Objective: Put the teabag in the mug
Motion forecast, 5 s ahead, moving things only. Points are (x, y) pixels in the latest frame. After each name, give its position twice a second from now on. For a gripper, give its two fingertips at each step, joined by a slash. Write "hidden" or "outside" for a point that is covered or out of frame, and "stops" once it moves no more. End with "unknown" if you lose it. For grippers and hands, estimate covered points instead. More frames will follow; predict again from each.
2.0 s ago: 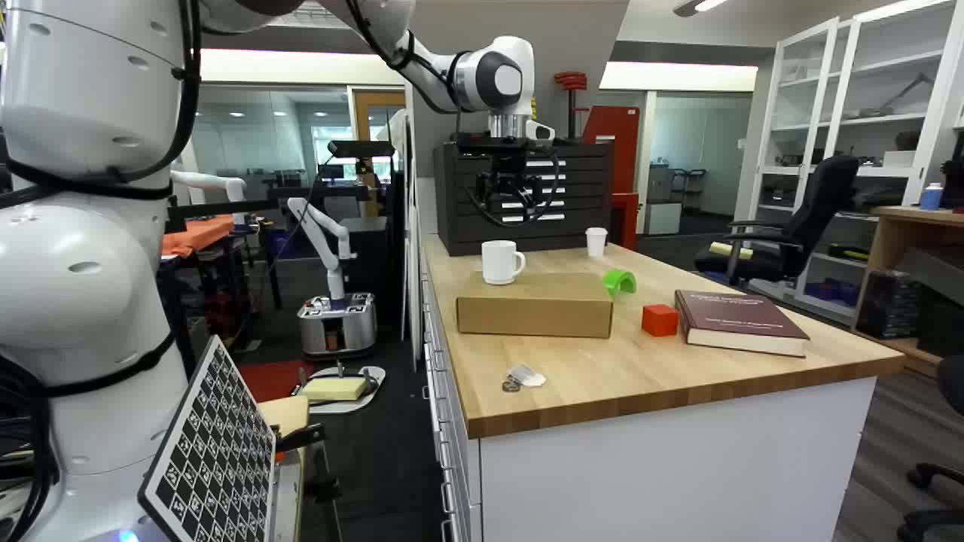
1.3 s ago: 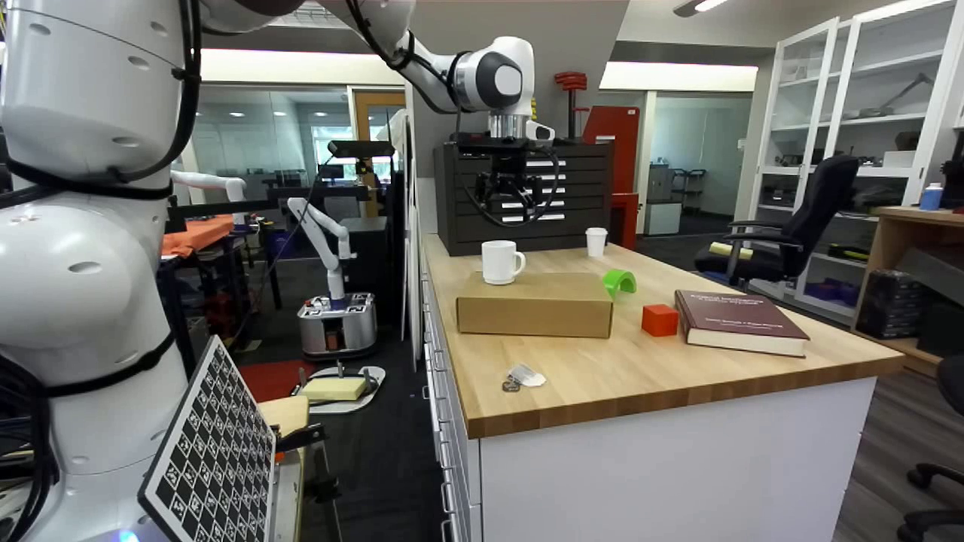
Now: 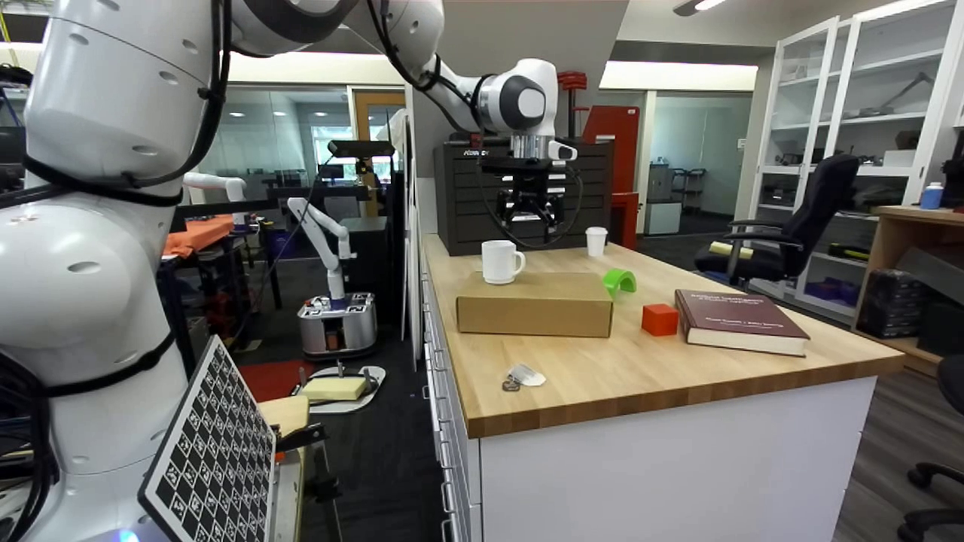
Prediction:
gripper: (547, 244)/(512, 239) (581, 227)/(545, 226) (624, 223)/(585, 228) (631, 234)/(593, 236) (616, 242)/(581, 241) (610, 268)/(579, 262) (592, 289)/(561, 279) (593, 305)/(558, 293) (585, 301)/(549, 289) (585, 305)/(549, 292) (586, 289)/(550, 278)

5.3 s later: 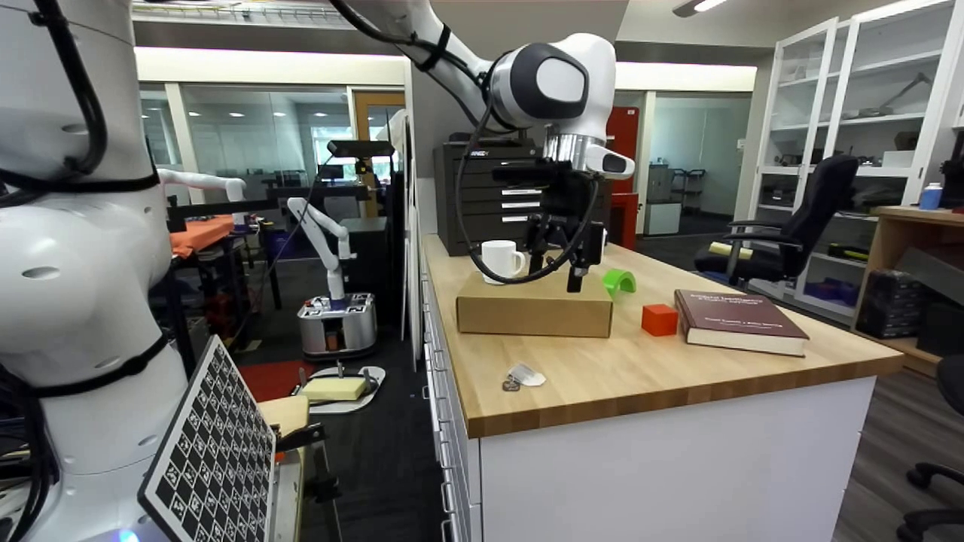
gripper: (573, 293)/(536, 280) (547, 340)/(514, 322) (546, 375)/(513, 353) (551, 375)/(514, 356) (538, 371)/(500, 351) (531, 370)/(493, 349) (530, 384)/(490, 362) (532, 390)/(491, 370) (537, 385)/(496, 366) (532, 385)/(501, 371) (524, 381)/(513, 377)

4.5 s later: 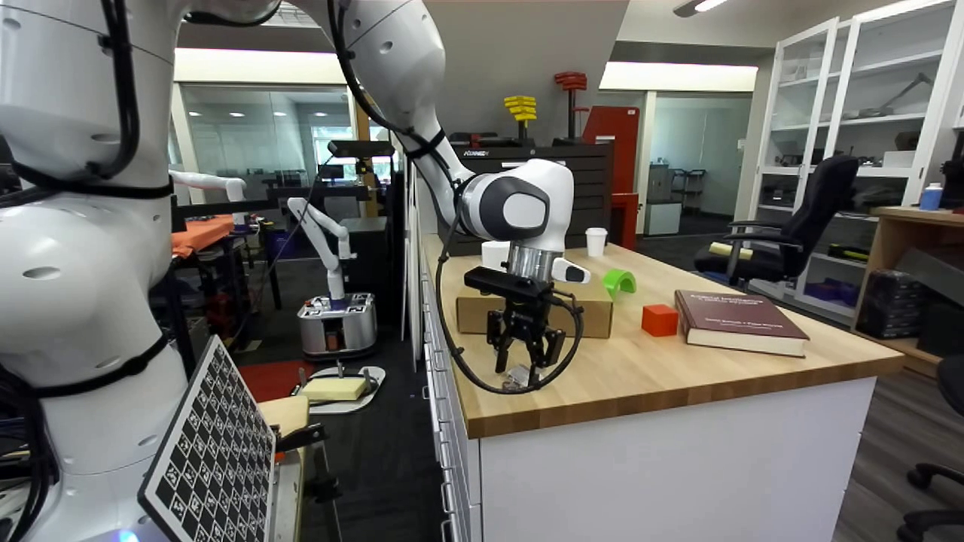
white teabag with tag: (521, 376) (521, 376) (527, 367) (557, 322) (552, 297) (547, 272) (538, 260) (523, 266) (524, 256) (530, 246) (526, 242)
gripper: (531, 385)/(501, 372) (523, 381)/(514, 377) (524, 374)/(521, 373) (557, 323)/(553, 322) (567, 301)/(564, 300) (554, 270)/(551, 270) (535, 257)/(532, 257) (519, 267)/(516, 266) (522, 255)/(519, 255) (529, 245)/(526, 246) (531, 240)/(528, 240)

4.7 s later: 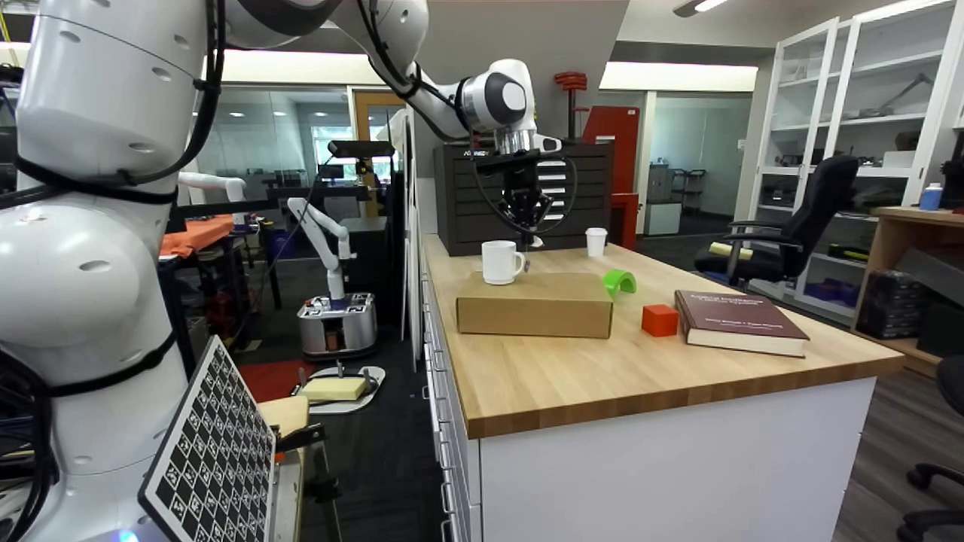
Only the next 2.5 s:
white teabag with tag: (532, 244) (523, 241) (514, 238) (504, 240) (494, 252) (484, 264)
gripper: (530, 243)/(528, 244) (531, 237)/(528, 237) (522, 230)/(520, 230) (496, 235)/(493, 234) (498, 243)/(482, 239) (509, 237)/(477, 230)

